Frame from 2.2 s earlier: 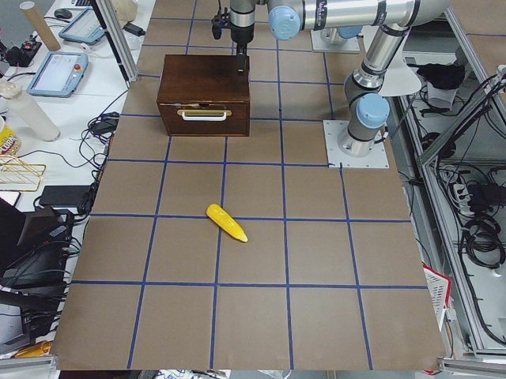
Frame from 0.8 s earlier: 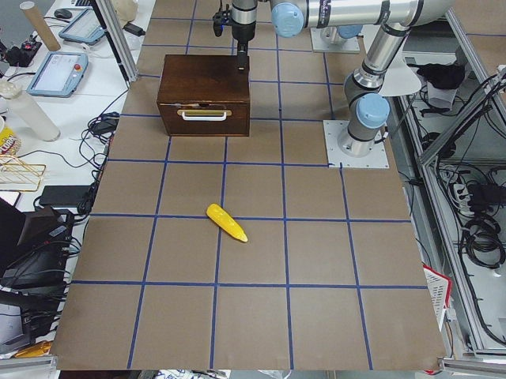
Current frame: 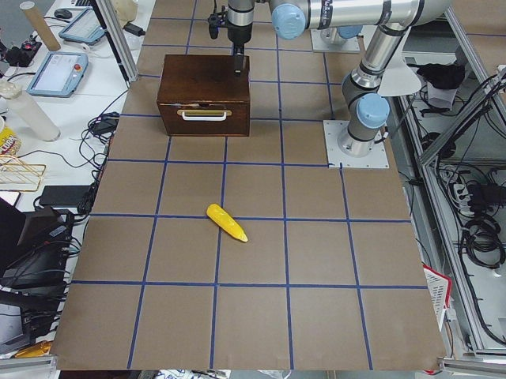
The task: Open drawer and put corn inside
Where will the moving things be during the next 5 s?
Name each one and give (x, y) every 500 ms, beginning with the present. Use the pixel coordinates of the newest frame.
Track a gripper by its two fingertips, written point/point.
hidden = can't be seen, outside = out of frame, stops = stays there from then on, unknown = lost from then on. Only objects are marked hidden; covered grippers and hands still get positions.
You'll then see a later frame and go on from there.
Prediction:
robot's left gripper: (238, 77)/(238, 60) (225, 93)/(226, 74) (218, 120)/(219, 98) (210, 137)/(213, 115) (206, 141)/(209, 119) (202, 139)/(206, 117) (201, 136)/(205, 115) (201, 138)/(205, 117) (202, 140)/(205, 119) stops

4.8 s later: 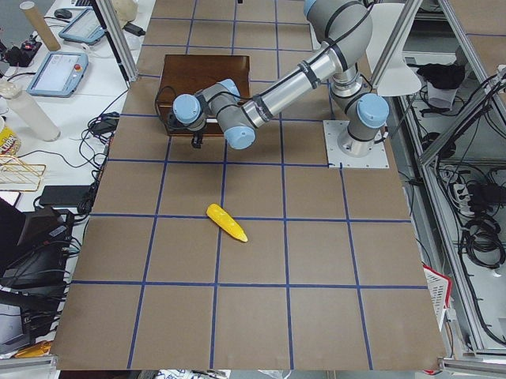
wooden drawer with white handle: (205, 101) (205, 102) (205, 104) (205, 105) (205, 106) (204, 108) (204, 110) (204, 114) (203, 118) (203, 122) (203, 125)
robot's left gripper: (201, 142)/(204, 121) (201, 143)/(204, 122) (201, 145)/(205, 124) (202, 146)/(206, 125) (202, 145)/(206, 124) (202, 151)/(207, 130) (199, 151)/(205, 130) (198, 155)/(203, 134) (196, 159)/(203, 138) (194, 165)/(202, 143) (193, 172)/(202, 150)

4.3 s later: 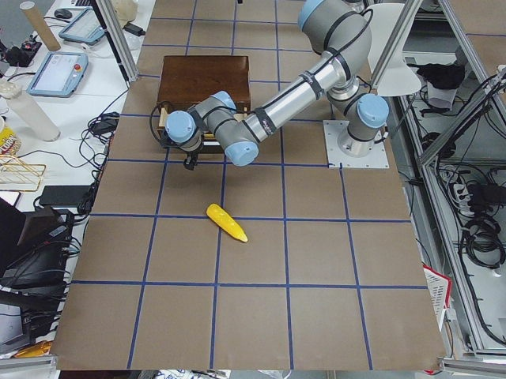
yellow corn cob: (226, 223) (226, 223) (226, 223) (226, 223) (226, 223) (226, 223) (226, 223) (226, 223) (223, 219) (218, 213) (209, 179)
robot's left gripper: (195, 163)/(202, 142) (194, 169)/(202, 148) (193, 173)/(202, 152) (200, 179)/(208, 156) (207, 205)/(220, 184) (212, 220)/(227, 200) (219, 225)/(233, 206) (221, 228)/(235, 211) (224, 225)/(231, 217) (215, 219)/(222, 210) (199, 188)/(204, 181)

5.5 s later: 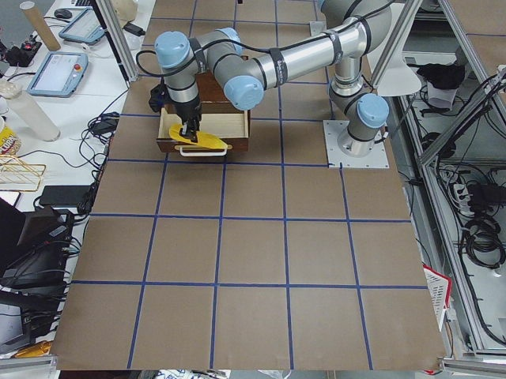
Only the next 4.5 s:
yellow corn cob: (198, 137) (199, 122) (200, 123) (202, 127) (201, 131) (201, 135) stops
robot's left gripper: (195, 142)/(197, 137) (198, 125)/(199, 119) (203, 128)/(204, 123) (201, 131)/(202, 126) (200, 132)/(201, 121) (195, 126)/(197, 106) (201, 105)/(203, 85) (215, 75)/(217, 59) (224, 64)/(228, 50) (223, 68)/(227, 54)

